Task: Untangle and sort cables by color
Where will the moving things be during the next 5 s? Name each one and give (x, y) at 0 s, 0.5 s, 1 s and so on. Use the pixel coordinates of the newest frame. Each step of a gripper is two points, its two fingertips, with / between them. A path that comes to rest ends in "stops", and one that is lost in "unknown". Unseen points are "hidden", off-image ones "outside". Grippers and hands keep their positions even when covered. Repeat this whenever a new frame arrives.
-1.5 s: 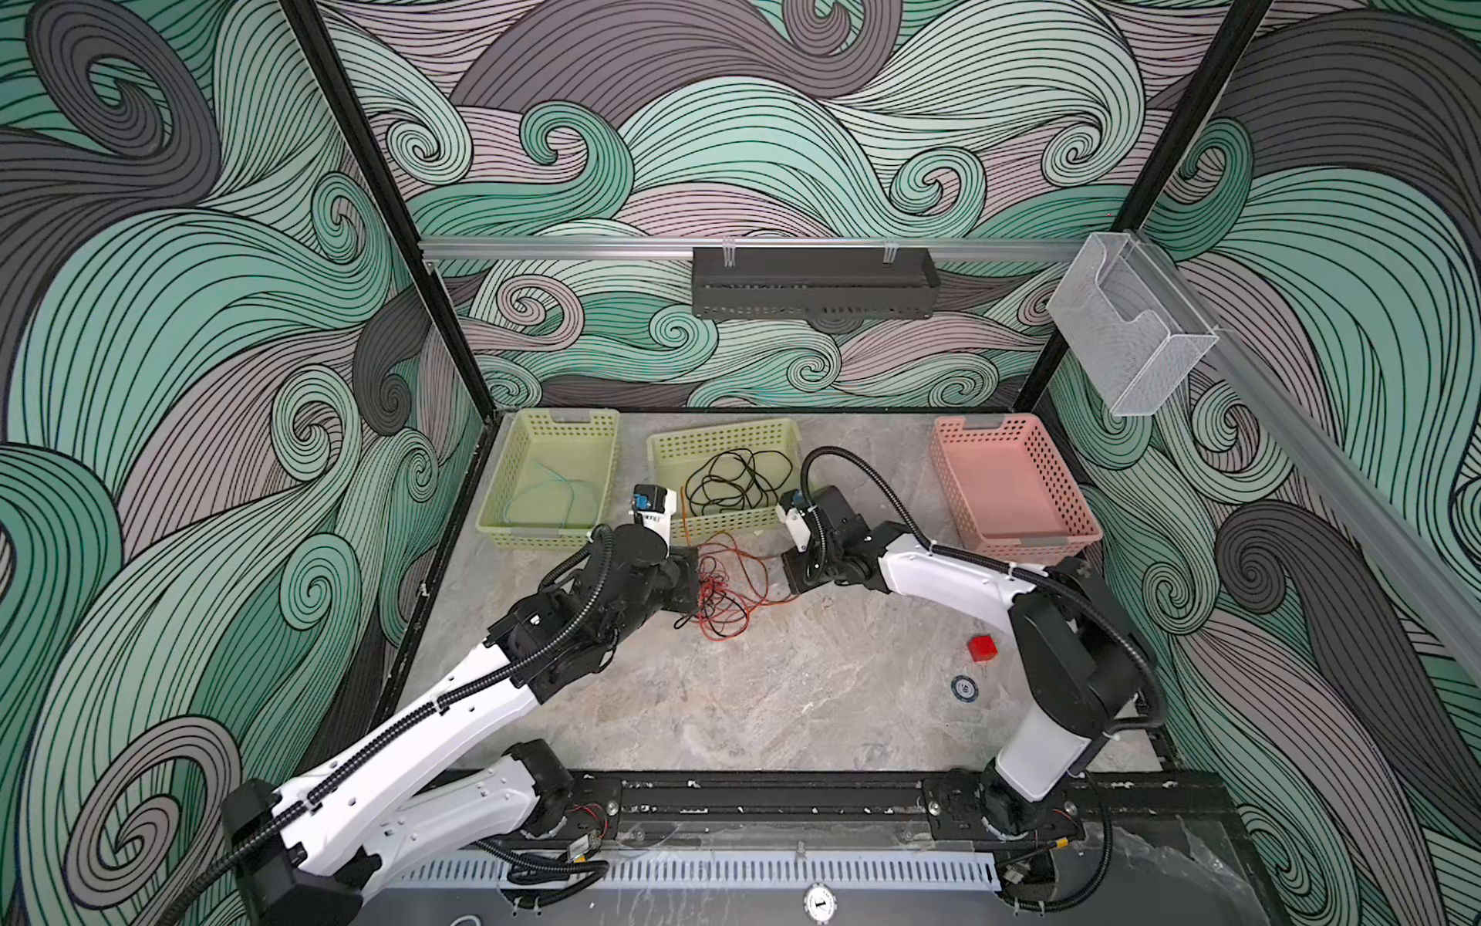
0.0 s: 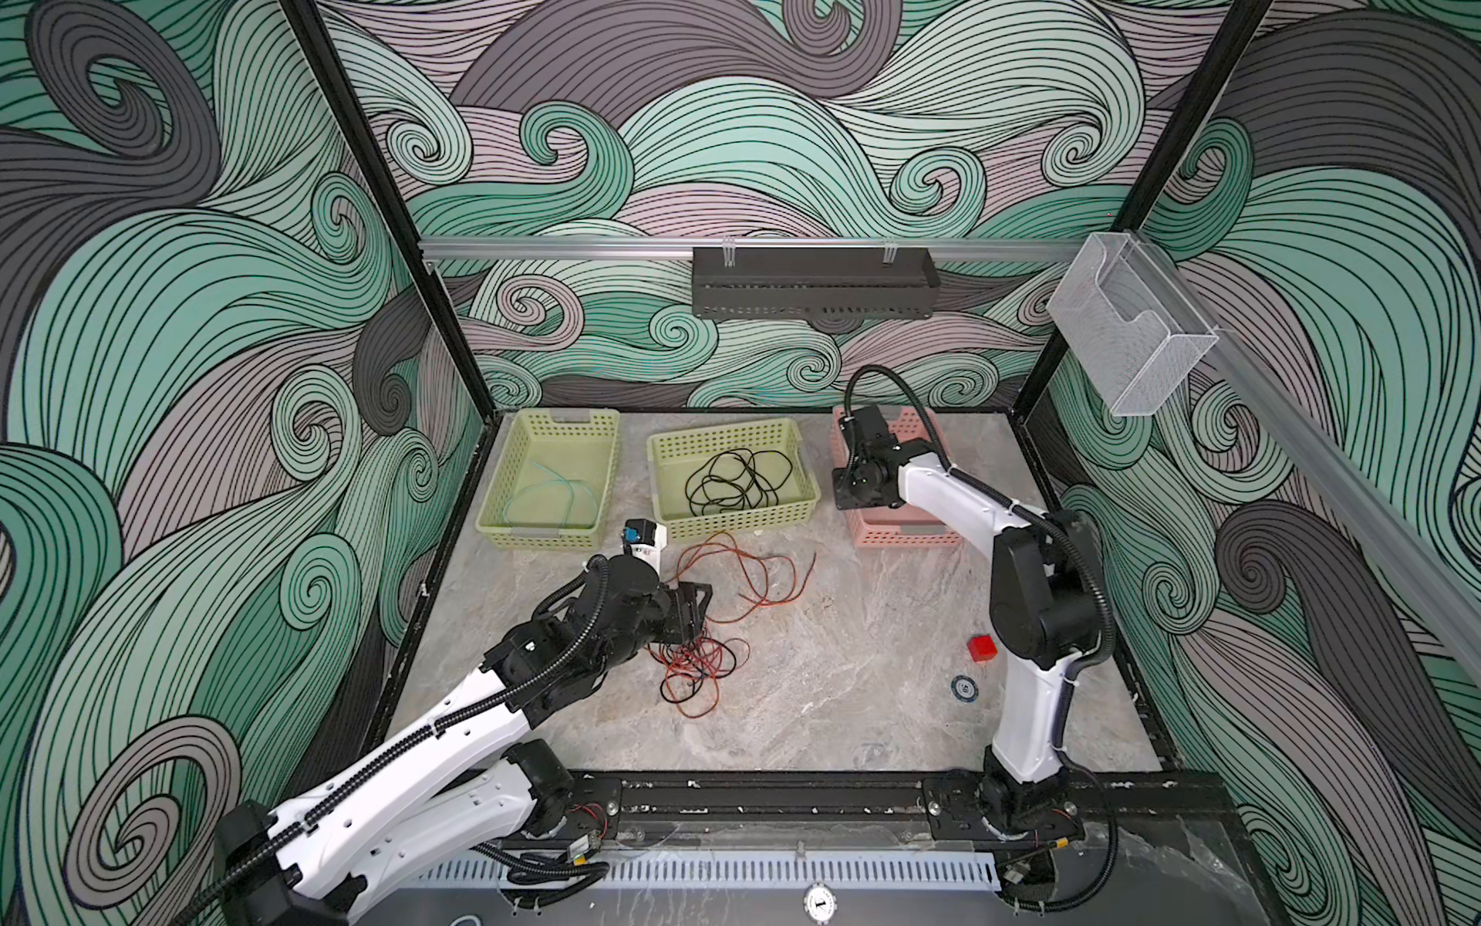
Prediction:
red cable: (734, 574) (732, 574) (730, 574) (729, 574) (784, 492) (838, 411) (893, 329) (891, 346) (890, 363) (891, 399) (870, 475)
short red cable: (745, 588) (745, 588) (745, 588) (745, 588) (744, 580) (742, 571) (740, 563) (765, 571) (789, 579) (803, 583) (803, 583)
robot's left gripper: (671, 590)/(709, 591) (668, 592)/(707, 593) (643, 625)/(682, 619) (641, 623)/(680, 616) (641, 614)/(680, 607) (641, 614)/(680, 606) (642, 615)/(680, 606) (683, 584)/(722, 580) (682, 602)/(720, 599) stops
robot's right gripper: (852, 493)/(854, 493) (792, 488)/(815, 482) (774, 572)/(804, 557) (786, 556)/(787, 555) (838, 436)/(839, 435) (941, 280)/(943, 280) (1030, 173)/(1032, 173) (1032, 163)/(1034, 163) (969, 237)/(971, 237) (966, 292)/(968, 292) (903, 435)/(905, 434)

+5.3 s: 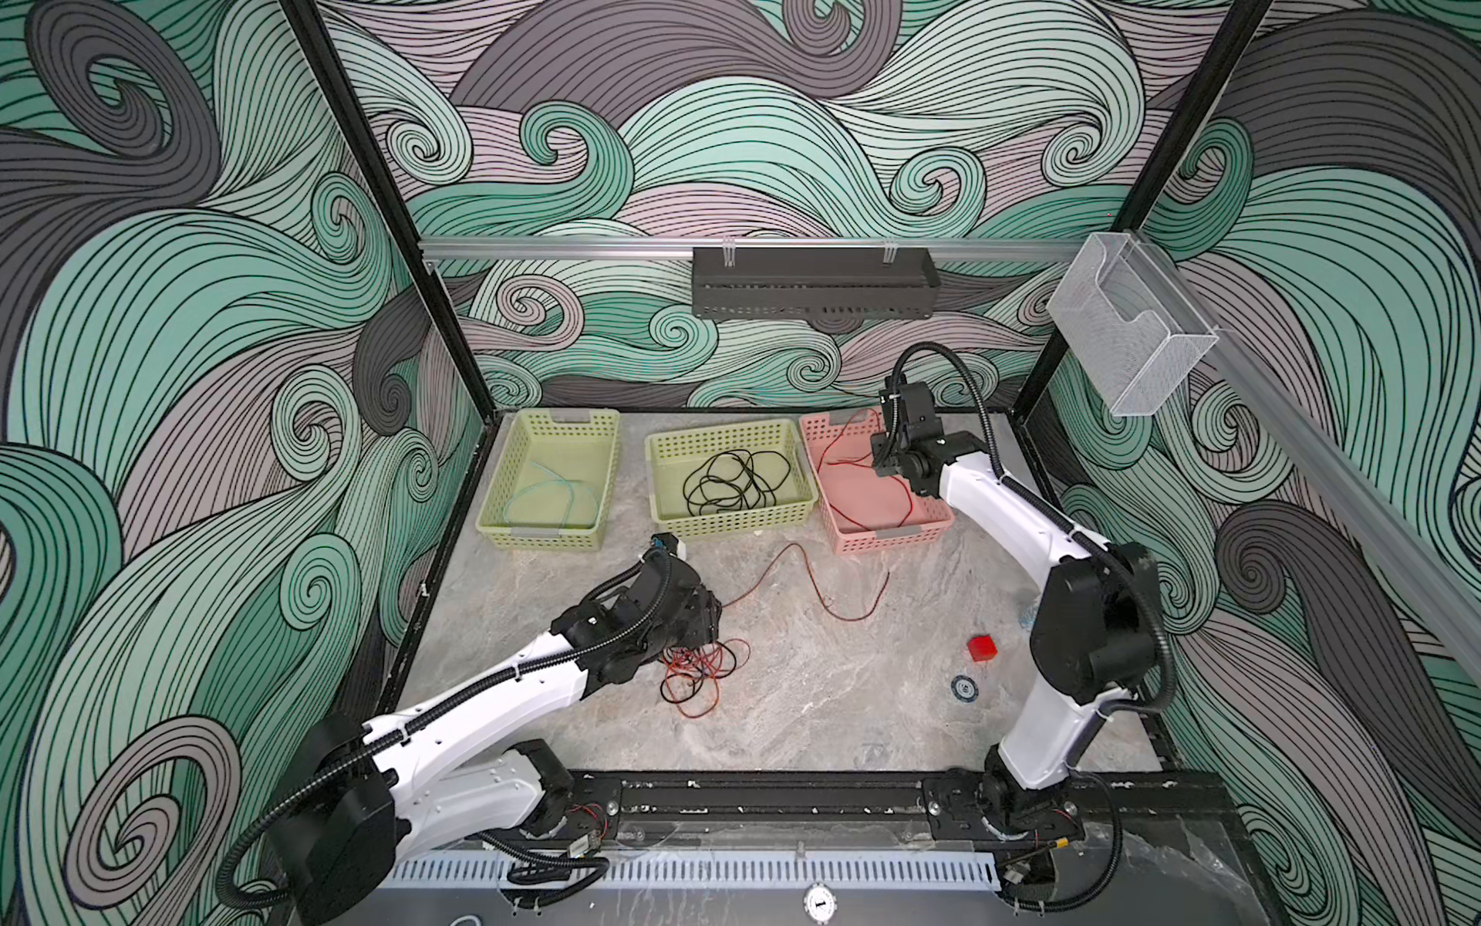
short red cable: (803, 583) (803, 583) (802, 583) (795, 566) (789, 503) (825, 492) (861, 482) stops
robot's left gripper: (681, 611)/(719, 608) (643, 605)/(682, 597) (594, 631)/(629, 616) (591, 634)/(627, 618) (594, 634)/(630, 618) (592, 628)/(627, 612) (602, 627)/(638, 612) (642, 650)/(670, 641) (651, 638)/(652, 637) (637, 627)/(638, 627) (687, 539)/(689, 539)
robot's right gripper: (887, 447)/(917, 442) (823, 528)/(851, 519) (755, 559)/(780, 560) (763, 539)/(764, 539) (802, 436)/(803, 436) (860, 429)/(863, 429) (865, 443)/(882, 451) (704, 643)/(715, 635) (708, 643)/(709, 643) (728, 597)/(728, 596) (725, 596)/(745, 586)

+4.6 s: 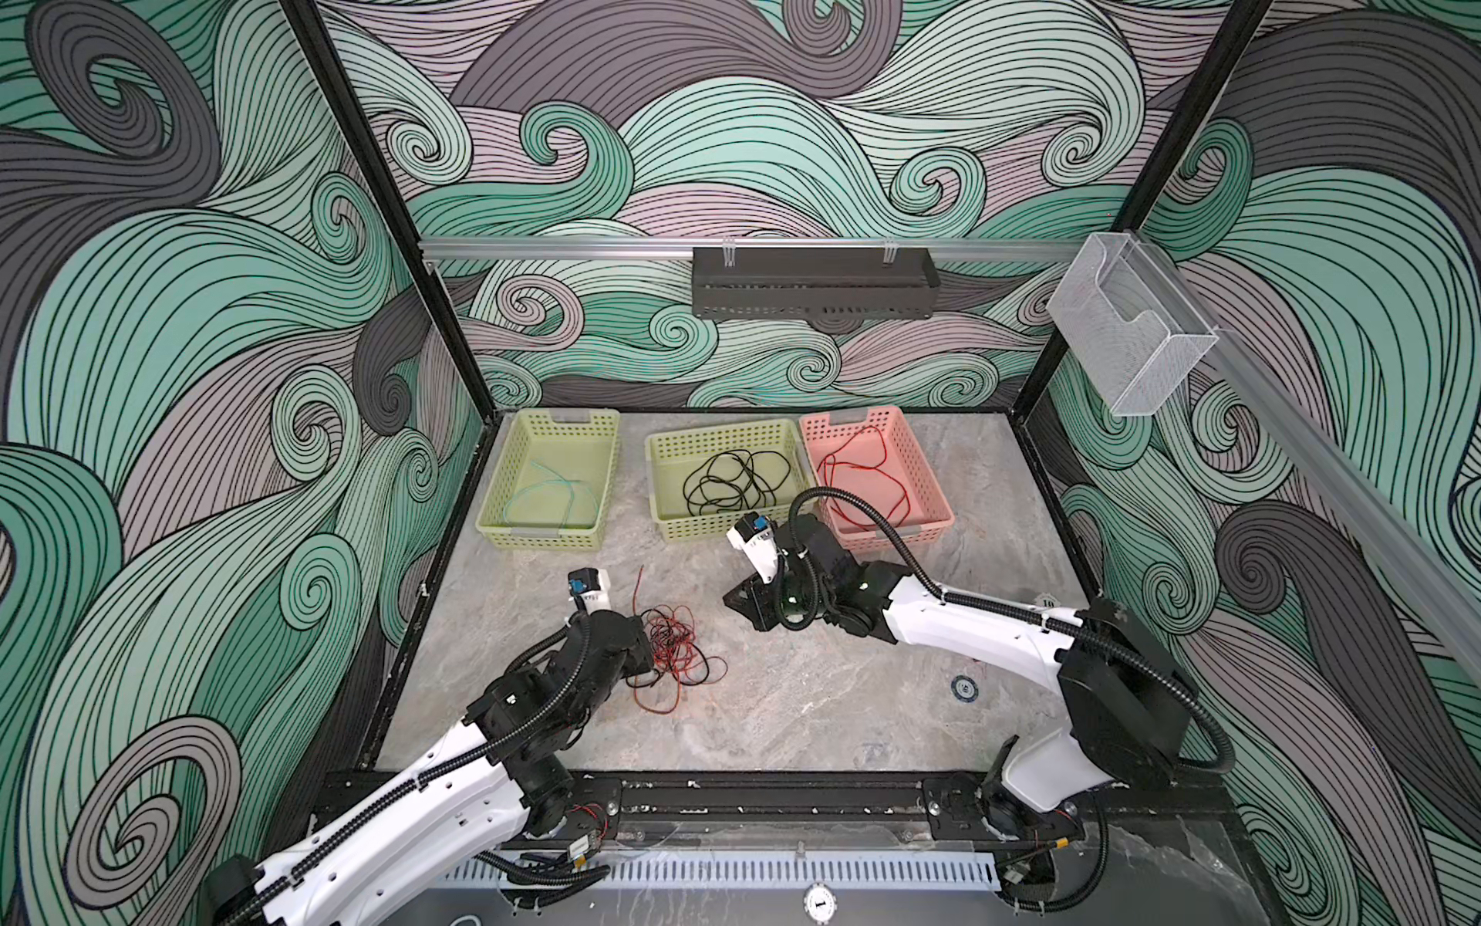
black cable: (669, 655) (690, 654) (712, 652) (734, 651) (730, 637) (724, 613) (769, 607) (867, 600) (870, 613) (784, 640) (715, 662)
long red cable: (666, 651) (689, 649) (711, 647) (734, 646) (734, 634) (734, 607) (780, 603) (876, 596) (874, 607) (785, 630) (713, 648)
robot's left gripper: (639, 622)/(640, 621) (703, 527)/(704, 527) (680, 599)/(716, 598) (684, 631)/(712, 628) (721, 658)/(729, 657) (705, 645)/(706, 645) (682, 628)/(683, 628) (643, 634)/(644, 633) (644, 610)/(658, 607) (614, 605)/(644, 596) (665, 637)/(689, 633)
robot's right gripper: (725, 600)/(730, 597) (732, 593)/(754, 582) (790, 568)/(817, 559) (749, 615)/(769, 607) (754, 594)/(755, 593) (799, 527)/(800, 526) (903, 481)/(904, 480) (927, 475)/(929, 475) (817, 501)/(818, 501) (747, 563)/(768, 548) (739, 655)/(754, 640)

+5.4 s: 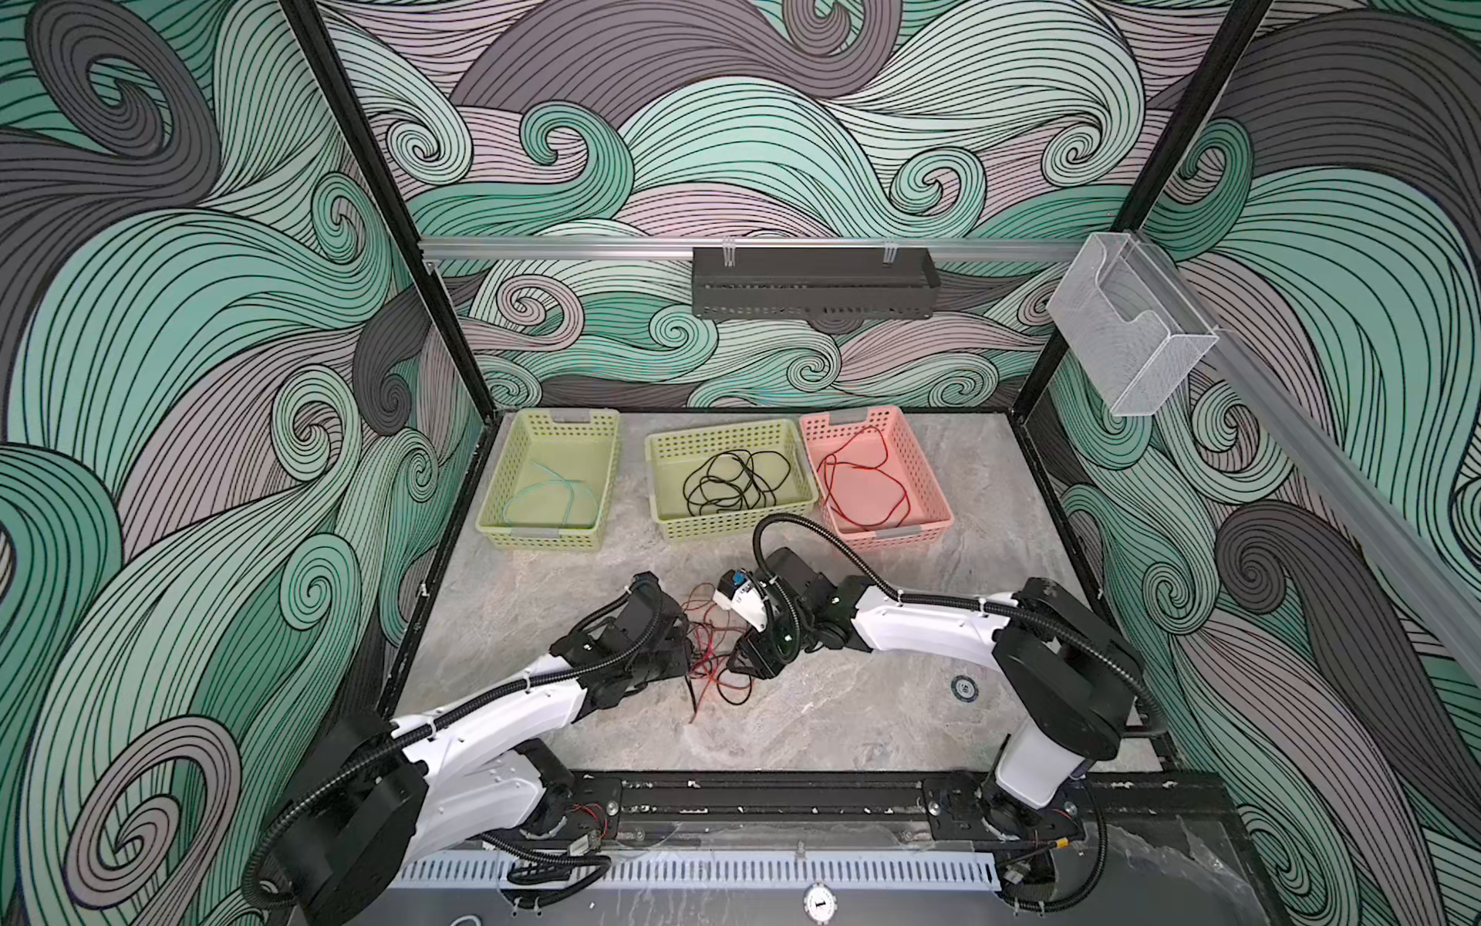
black cable: (715, 662) (743, 623) (754, 596) (752, 584) (753, 573) (759, 563) (762, 561) (761, 561) (767, 545) (809, 514) (891, 475)
long red cable: (713, 648) (732, 640) (748, 628) (751, 617) (749, 613) (757, 607) (760, 608) (756, 611) (762, 613) (740, 626) (708, 634)
robot's left gripper: (673, 651)/(690, 648) (675, 636)/(676, 635) (655, 629)/(679, 623) (692, 602)/(724, 603) (717, 588)/(747, 590) (667, 596)/(697, 592) (657, 611)/(699, 601) (709, 586)/(747, 574) (748, 582)/(749, 582) (700, 593)/(701, 593) (644, 612)/(645, 612)
robot's right gripper: (729, 668)/(741, 656) (741, 634)/(742, 633) (777, 540)/(778, 539) (778, 528)/(779, 527) (771, 525)/(772, 524) (785, 507)/(786, 506) (790, 503)/(791, 502) (783, 507)/(784, 506) (792, 505)/(793, 504) (958, 450)/(960, 450) (995, 441)/(997, 441)

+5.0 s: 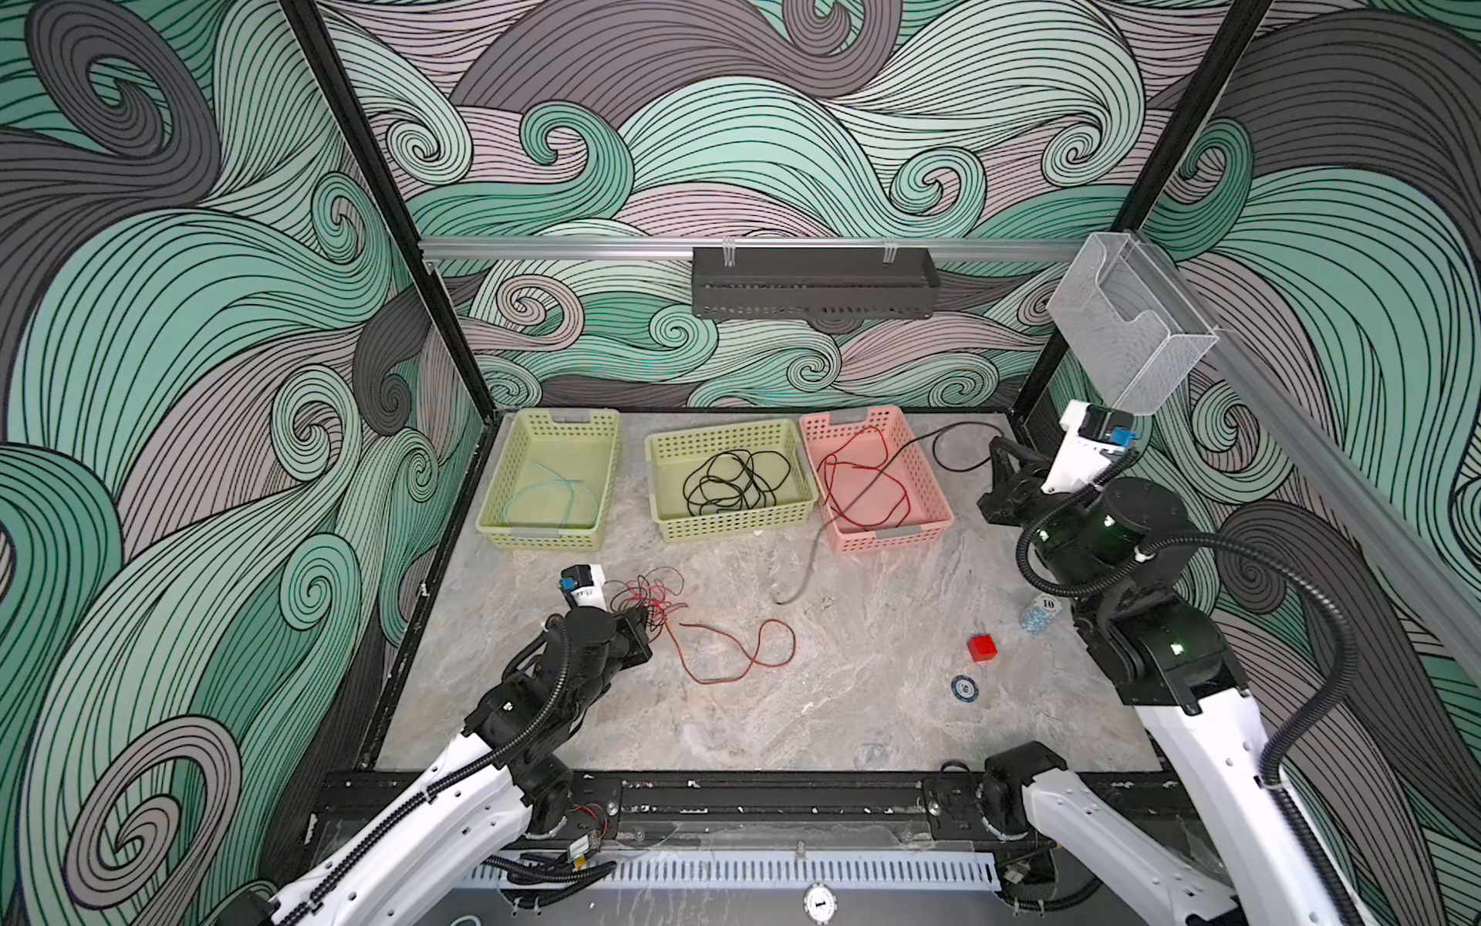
black cable: (891, 475) (965, 382) (884, 397) (803, 412) (736, 425) (728, 432) (726, 456) (725, 485) (714, 460) (701, 422) (707, 434)
robot's right gripper: (995, 441)/(996, 441) (998, 369)/(999, 369) (879, 343)/(880, 343) (799, 341)/(800, 341) (765, 376)/(766, 376) (752, 392)/(753, 392) (740, 311)/(741, 311) (724, 411)/(725, 411) (733, 355)/(734, 355) (718, 304)/(719, 304) (720, 378)/(721, 378)

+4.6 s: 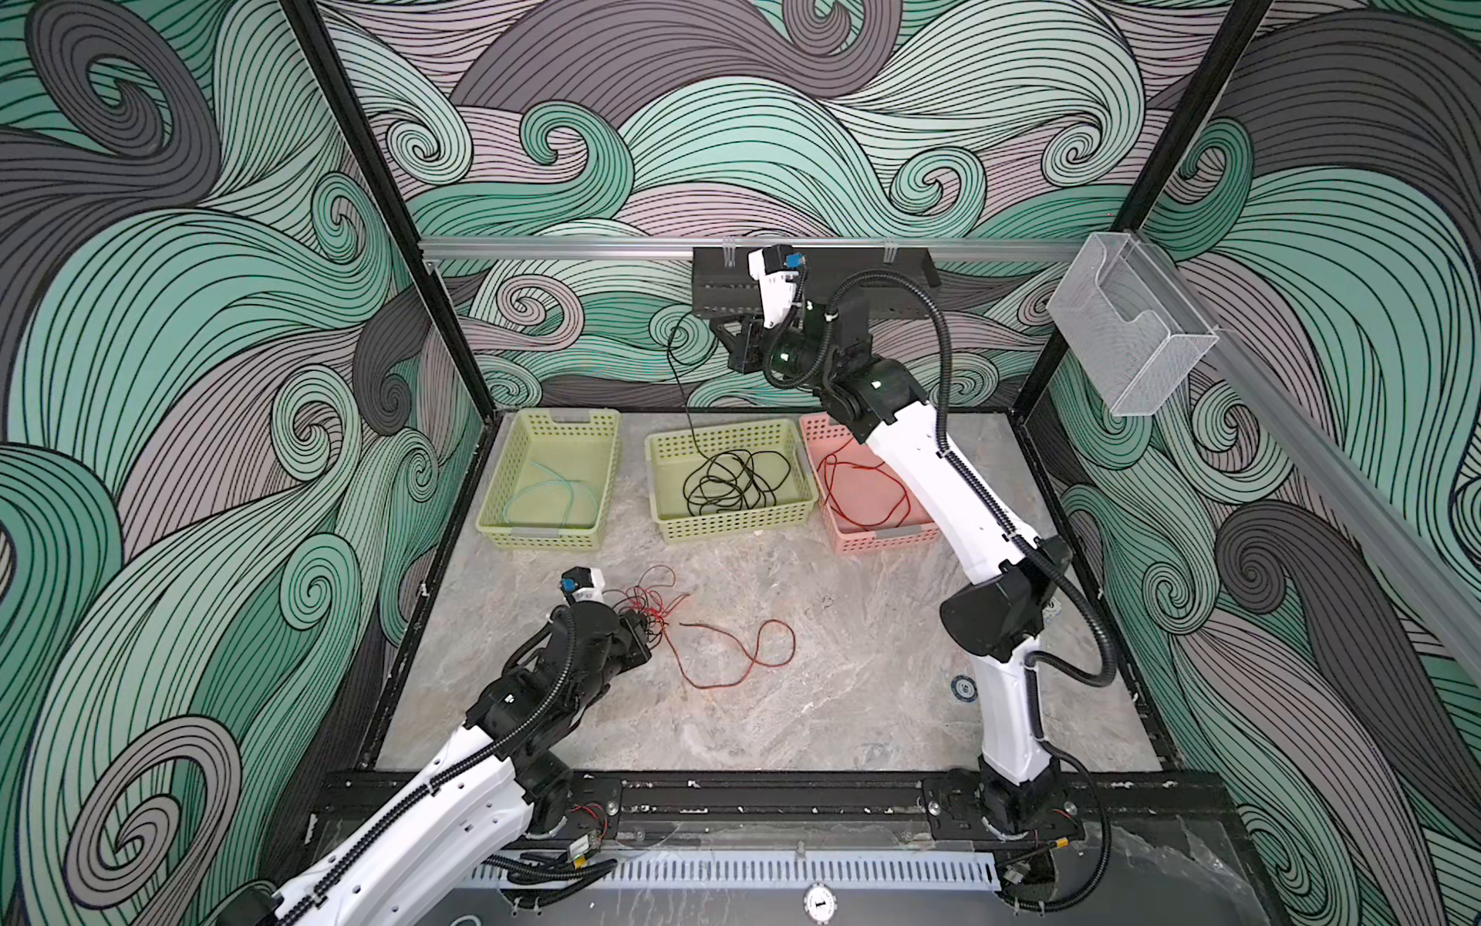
black cable: (699, 414) (709, 439) (719, 464) (727, 484) stops
long red cable: (710, 637) (727, 635) (743, 633) (758, 632) (768, 633) (774, 633) (771, 625) (756, 607) (734, 604) (762, 590) (809, 572)
robot's left gripper: (643, 621)/(644, 620) (642, 619)/(643, 619) (653, 622)/(655, 621) (729, 600)/(730, 600) (736, 599)/(737, 599) (730, 604)/(731, 604) (719, 609)/(720, 609) (688, 617)/(689, 617) (640, 621)/(642, 621) (627, 629)/(629, 628) (617, 637)/(645, 624)
robot's right gripper: (715, 320)/(716, 320) (723, 407)/(724, 407) (763, 457)/(787, 453) (754, 593)/(773, 581) (756, 586)/(758, 585) (746, 582)/(748, 581) (768, 561)/(769, 561) (860, 502)/(861, 502) (910, 468)/(911, 468) (1031, 442)/(1032, 443) (1022, 357)/(1022, 357)

